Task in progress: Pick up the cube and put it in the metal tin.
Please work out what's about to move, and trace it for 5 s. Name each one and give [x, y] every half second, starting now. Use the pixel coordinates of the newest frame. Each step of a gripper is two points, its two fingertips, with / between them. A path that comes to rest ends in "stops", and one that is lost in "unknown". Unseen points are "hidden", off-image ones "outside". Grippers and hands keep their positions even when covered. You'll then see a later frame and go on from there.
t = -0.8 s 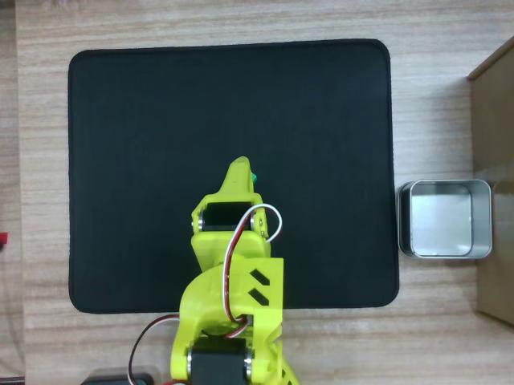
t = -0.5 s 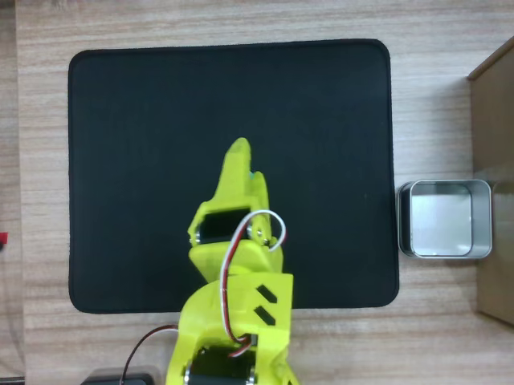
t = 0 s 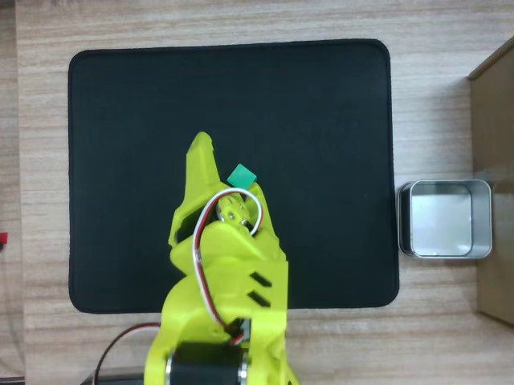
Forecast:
green cube: [242, 178] hidden hidden hidden hidden hidden [458, 184] [458, 204] hidden [455, 212] [455, 212]
gripper: [257, 180]/[225, 138] [259, 177]/[224, 137] [261, 195]/[226, 165] [260, 197]/[251, 189] [269, 161]/[264, 149] [332, 168]/[331, 155] [467, 199]/[474, 187] [475, 228]/[483, 216] [466, 224]/[485, 196] [387, 111]/[396, 89] [228, 130]/[228, 130]

